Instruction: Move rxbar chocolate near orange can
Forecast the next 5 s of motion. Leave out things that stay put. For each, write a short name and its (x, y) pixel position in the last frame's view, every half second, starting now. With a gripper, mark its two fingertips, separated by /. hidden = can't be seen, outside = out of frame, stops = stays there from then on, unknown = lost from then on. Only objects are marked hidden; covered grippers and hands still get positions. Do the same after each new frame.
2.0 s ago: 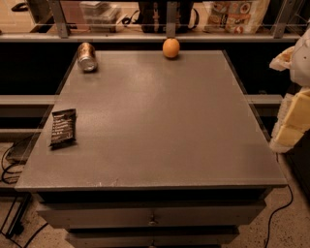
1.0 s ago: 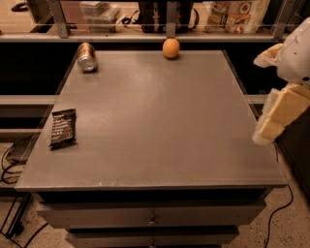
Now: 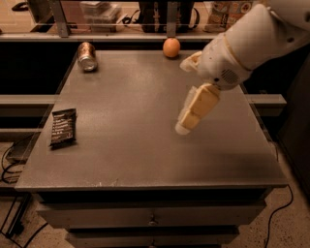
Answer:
robot gripper: (180, 130)/(182, 66) (166, 130)/(169, 68) (152, 129)/(155, 70) (119, 131)/(124, 75) (94, 136)/(96, 81) (86, 139)/(88, 84) (77, 141)/(80, 86) (67, 145)/(72, 88) (60, 149)/(67, 92) (57, 149)/(63, 101) (54, 148)/(60, 109)

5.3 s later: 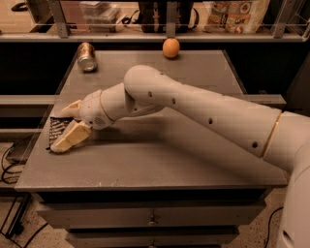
black rxbar chocolate bar: (61, 133) (71, 124) (81, 115) (103, 98) (118, 90) (118, 90) (122, 82) (125, 70) (121, 62) (112, 61) (108, 60)
robot gripper: (53, 148)/(57, 115) (63, 138)/(68, 108) (74, 128)/(79, 101) (97, 110)/(102, 85) (111, 101)/(117, 77) (111, 101)/(119, 78) (113, 91)/(125, 72) (116, 78)/(130, 62) (111, 69)/(127, 55) (102, 68)/(117, 54) (99, 65)/(113, 52)

